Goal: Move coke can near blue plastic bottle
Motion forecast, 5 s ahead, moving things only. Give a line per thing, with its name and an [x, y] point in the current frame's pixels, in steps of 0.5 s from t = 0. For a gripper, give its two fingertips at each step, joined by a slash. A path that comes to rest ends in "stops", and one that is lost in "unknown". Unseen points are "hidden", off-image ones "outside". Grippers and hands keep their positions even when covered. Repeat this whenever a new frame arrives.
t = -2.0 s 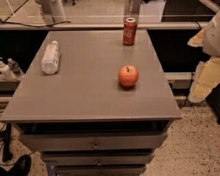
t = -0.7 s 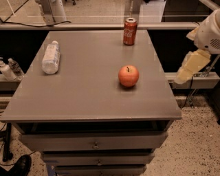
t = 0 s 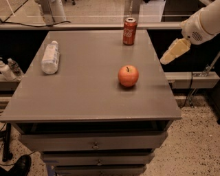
red coke can: [130, 31] [130, 31] [130, 31] [130, 31] [130, 31] [130, 31] [130, 31] [131, 31] [130, 27] [126, 21] [123, 14]
robot gripper: [162, 62]/[180, 24] [148, 54]/[168, 21] [144, 52]/[164, 22] [138, 48]/[156, 24] [131, 41]/[145, 25] [124, 35]/[136, 24] [119, 31]/[130, 23] [123, 31]/[130, 25] [122, 27]/[128, 21] [119, 21]/[125, 14] [115, 15]/[122, 8]

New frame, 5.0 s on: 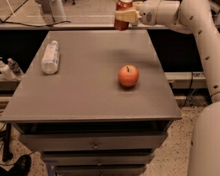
red coke can: [123, 14] [120, 15] [112, 20] [99, 27] [89, 35] [81, 39] [75, 42] [70, 46] [67, 48] [66, 50] [65, 52]
robot gripper: [115, 15]/[122, 8] [112, 16]/[119, 9] [105, 21]/[111, 13] [91, 29]/[97, 21] [81, 37]/[86, 27] [73, 42]/[78, 32] [67, 45]/[73, 35] [62, 49]/[67, 39] [60, 51]/[65, 41] [58, 53]/[64, 43] [57, 55]/[62, 44]

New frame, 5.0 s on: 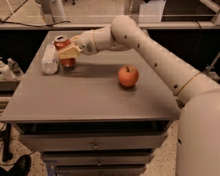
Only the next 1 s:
robot gripper: [57, 55]/[62, 44] [59, 58]/[68, 40] [60, 62]/[73, 36]

